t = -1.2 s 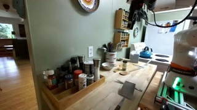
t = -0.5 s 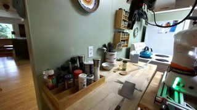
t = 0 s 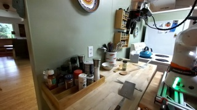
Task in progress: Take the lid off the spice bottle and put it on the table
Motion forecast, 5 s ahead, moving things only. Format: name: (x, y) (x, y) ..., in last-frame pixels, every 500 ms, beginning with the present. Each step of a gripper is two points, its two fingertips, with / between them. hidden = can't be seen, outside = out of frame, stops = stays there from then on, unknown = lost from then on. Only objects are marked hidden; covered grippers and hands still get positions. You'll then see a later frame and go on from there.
black spice bottle lid: (125, 61) (125, 61) (125, 61) (125, 61) (125, 61) (125, 61) (125, 61) (125, 61) (125, 61) (124, 60) (128, 58)
gripper: (131, 34)/(127, 35) (130, 43)/(126, 44) (128, 49)/(124, 51) (129, 54)/(124, 56) (128, 54)/(124, 56) (129, 57)/(125, 58) (128, 59)/(124, 61) (127, 61)/(123, 62) (126, 61)/(123, 62) (125, 59)/(123, 60) (128, 57)/(126, 58)

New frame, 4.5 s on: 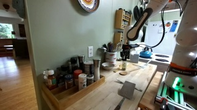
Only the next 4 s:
black spice bottle lid: (124, 60) (128, 57) (132, 56) (133, 59) (132, 62) (131, 64) stops
gripper: (125, 59)/(123, 60) (129, 57)/(126, 58) (134, 56)/(131, 56) (135, 59)/(131, 59) (133, 62)/(130, 62) (133, 64)/(129, 64) (133, 65)/(129, 65) (133, 64)/(127, 64) (134, 59)/(129, 60)

